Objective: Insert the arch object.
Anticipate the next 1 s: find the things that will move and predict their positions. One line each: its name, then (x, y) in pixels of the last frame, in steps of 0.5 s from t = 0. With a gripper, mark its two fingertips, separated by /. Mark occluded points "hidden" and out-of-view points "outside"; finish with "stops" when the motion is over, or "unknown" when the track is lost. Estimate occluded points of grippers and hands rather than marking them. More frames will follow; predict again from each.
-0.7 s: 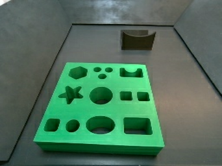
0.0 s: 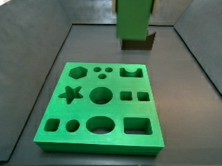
green arch block: (134, 12) (139, 34) (135, 53)
robot gripper: (115, 14)/(154, 14) (123, 41)/(155, 42) (121, 60)/(149, 60)

